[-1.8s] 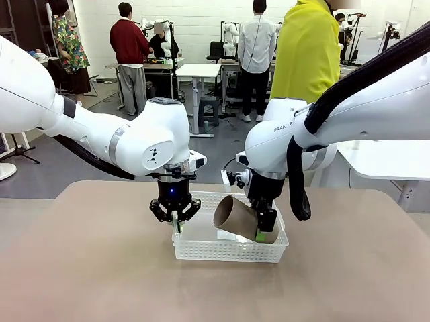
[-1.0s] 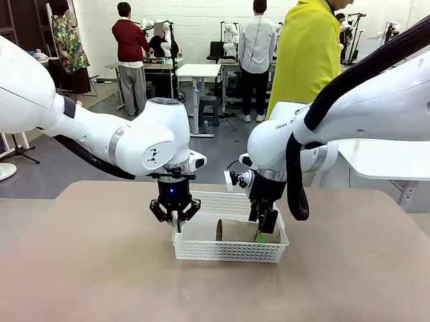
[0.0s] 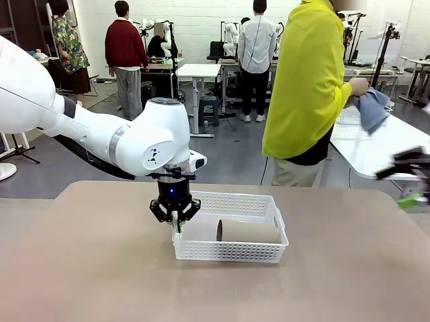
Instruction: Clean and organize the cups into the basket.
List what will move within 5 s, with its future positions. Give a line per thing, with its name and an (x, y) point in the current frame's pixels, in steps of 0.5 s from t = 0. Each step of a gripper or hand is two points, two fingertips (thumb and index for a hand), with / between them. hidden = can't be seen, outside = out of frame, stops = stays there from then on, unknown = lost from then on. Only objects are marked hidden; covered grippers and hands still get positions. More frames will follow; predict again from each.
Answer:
brown cup: hidden (352, 83) (360, 88) (364, 112) (351, 199) (328, 229) stops
blue cloth: (371, 109) (360, 115) (359, 117) (358, 120) (353, 122) (354, 120) (350, 113) (336, 110) (333, 106) (335, 107) (346, 107)
hand on the left: (368, 85)/(367, 91) (382, 73)/(386, 80) (380, 82)/(381, 90) (372, 107)/(371, 117) (344, 182)/(340, 201) (336, 190)/(326, 217) (372, 136)/(375, 144) (347, 95)/(349, 102) (343, 92)/(343, 99) (353, 90)/(353, 97) (362, 84)/(365, 92)
hand on the right: outside outside outside (363, 77)/(363, 84) (368, 84)/(372, 94) (367, 83)/(371, 93) (360, 81)/(362, 90) (349, 81)/(349, 87) (348, 82)/(349, 87) (349, 80)/(351, 86) (359, 79)/(361, 84)
robot's right gripper: (377, 179)/(398, 204) outside outside outside outside outside (399, 211)/(417, 236) (358, 214)/(375, 236) (345, 223)/(360, 245) (331, 227)/(346, 248) (315, 228)/(331, 247)

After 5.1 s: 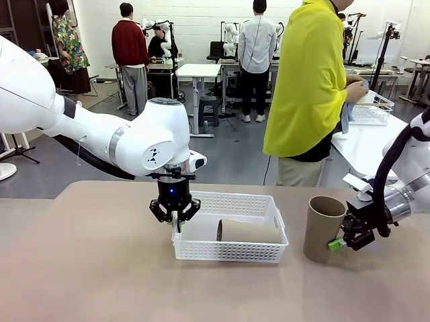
brown cup: (324, 229) (325, 231) (336, 212) (343, 190) (351, 168) (336, 156) (293, 167) (270, 177) (257, 178) (254, 179) (250, 182)
blue cloth: (349, 107) (353, 113) (355, 106) (359, 98) (362, 91) (365, 89) (366, 101) (365, 106) (364, 107) (363, 107) (363, 103)
hand on the left: (363, 82)/(368, 91) (366, 90)/(365, 98) (365, 85)/(362, 93) (364, 75)/(367, 82) (364, 66)/(372, 71) (363, 61)/(375, 64) outside outside outside outside outside
robot's right gripper: (313, 229)/(329, 248) (315, 238)/(322, 246) (325, 212)/(341, 228) (354, 155)/(367, 165) (353, 157)/(366, 166) (330, 162)/(338, 170) (299, 174)/(302, 183) (273, 178)/(277, 192) (258, 181)/(263, 195) (260, 181)/(265, 195) (254, 184)/(259, 198)

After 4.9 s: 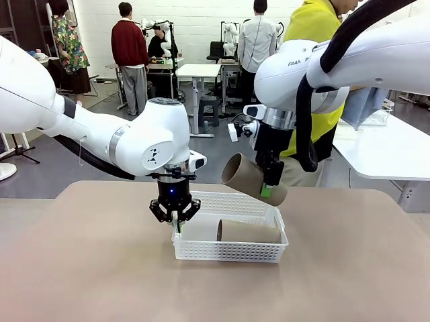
brown cup: (253, 180) (239, 191) (239, 202) (242, 205) (244, 211) stops
blue cloth: (363, 101) (361, 109) (357, 111) (357, 114) (356, 113) (365, 108) hidden (368, 101) (360, 108) (359, 111) (360, 114)
hand on the left: outside outside outside outside outside outside outside (368, 68)/(370, 73) (377, 72)/(383, 78) (377, 76)/(380, 83) (374, 80)/(374, 87)
robot's right gripper: (257, 182)/(263, 196) (244, 192)/(249, 207) (244, 206)/(248, 219) (248, 205)/(252, 219) (247, 203)/(253, 218) (246, 195)/(252, 211) (276, 190)/(282, 212) (317, 220)/(327, 247) (313, 218)/(323, 245) (332, 198)/(342, 224) (390, 201)/(403, 227)

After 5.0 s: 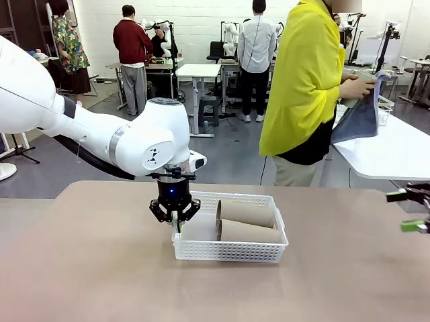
light green cup: (357, 89) (375, 105) (345, 212) (335, 228) stops
blue cloth: (360, 114) (355, 117) (359, 115) (358, 112) (356, 104) (343, 109) (340, 108) (345, 106) (350, 107) (352, 109) (358, 115)
hand on the left: (374, 80)/(374, 87) (392, 96)/(392, 103) (344, 182)/(339, 199) (348, 183)/(335, 193) (374, 151)/(368, 157) (365, 103)/(363, 108) (355, 83)/(360, 89) (362, 75)/(370, 81) (370, 71)/(378, 77) (376, 70)/(381, 75) (395, 74)/(399, 79)
hand on the right: (358, 76)/(356, 81) (363, 72)/(374, 83) (368, 76)/(376, 88) (365, 76)/(372, 86) (362, 72)/(368, 80) (352, 72)/(357, 81) (348, 71)/(352, 80) (355, 71)/(358, 77) (360, 71)/(362, 76) (362, 71)/(365, 76) (366, 75)/(368, 80)
robot's right gripper: (390, 201)/(403, 227) (429, 208)/outside (421, 209)/outside (423, 209)/outside (422, 209)/outside (399, 219)/(421, 246) (352, 228)/(373, 253) (350, 227)/(371, 252) (350, 228)/(370, 253) (348, 230)/(365, 251) (339, 228)/(356, 247)

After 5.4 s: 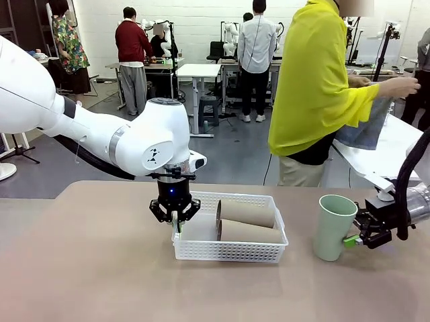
light green cup: (334, 227) (335, 223) (350, 204) (366, 170) (373, 154) (353, 143) (290, 138) (296, 136) (298, 135) (284, 145) (266, 160)
blue cloth: (364, 121) (401, 102) (384, 130) hidden hidden (384, 144) (388, 146) (387, 146) (388, 147) (391, 146) (391, 144)
hand on the left: (417, 80)/(420, 87) (425, 77)/(425, 84) (401, 112)/(402, 119) outside outside (418, 149)/(420, 155) (384, 122)/(383, 131) (398, 127)/(399, 135) (407, 143)/(406, 151) (402, 145)/(402, 153) (398, 138)/(396, 145)
hand on the right: (369, 80)/(370, 85) (385, 67)/(386, 72) (370, 92)/(369, 99) outside outside outside outside outside outside outside outside
robot's right gripper: (328, 224)/(345, 244) (320, 233)/(330, 244) (327, 217)/(345, 236) (351, 161)/(372, 177) (351, 157)/(371, 171) (335, 146)/(349, 160) (286, 144)/(288, 152) (292, 135)/(295, 144) (296, 142)/(288, 148) (287, 149)/(281, 156) (267, 164)/(260, 173)

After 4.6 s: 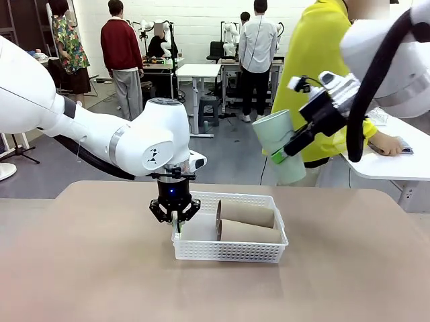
light green cup: (280, 147) (263, 163) (260, 182) (257, 191) (253, 193) (250, 195) (248, 201) (247, 206) (248, 207) stops
hand on the left: (401, 144)/(401, 152) (397, 136)/(395, 143) outside outside outside (341, 183)/(336, 188) outside outside outside (331, 178)/(325, 182) (332, 176)/(326, 181)
robot's right gripper: (281, 152)/(274, 160) (265, 169)/(259, 178) (261, 190)/(259, 204) (259, 191)/(259, 205) (258, 193)/(259, 208) (251, 195)/(254, 211) (248, 202)/(252, 218) (250, 204)/(254, 221) (251, 203)/(254, 220) (261, 189)/(264, 206) (318, 189)/(329, 211)

